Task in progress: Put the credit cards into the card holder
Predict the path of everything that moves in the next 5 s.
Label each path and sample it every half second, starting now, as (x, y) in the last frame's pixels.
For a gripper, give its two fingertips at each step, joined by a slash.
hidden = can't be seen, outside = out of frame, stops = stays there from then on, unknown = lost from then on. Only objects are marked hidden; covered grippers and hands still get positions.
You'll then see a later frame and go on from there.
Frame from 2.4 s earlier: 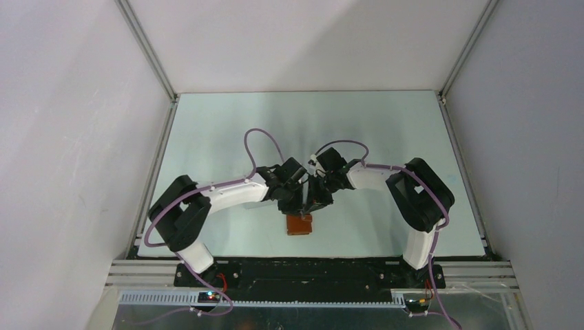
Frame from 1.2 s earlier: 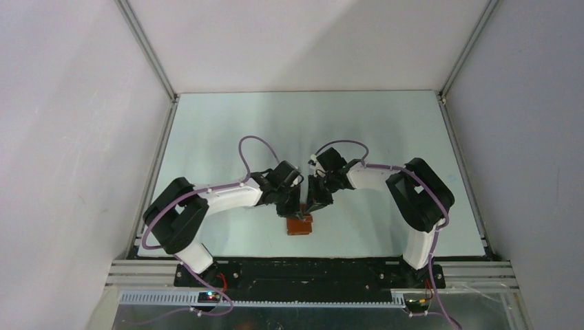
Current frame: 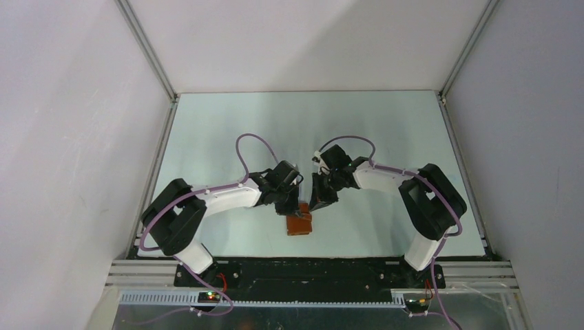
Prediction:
robot's right gripper: (309, 209)/(309, 209) (308, 214)/(308, 214) (308, 214)/(308, 214) (308, 214)/(308, 214) (306, 213)/(306, 213) (305, 213)/(305, 213) (304, 216)/(304, 216) (304, 216)/(304, 216) (304, 219)/(304, 219) (303, 220)/(303, 220) (302, 216)/(302, 216)

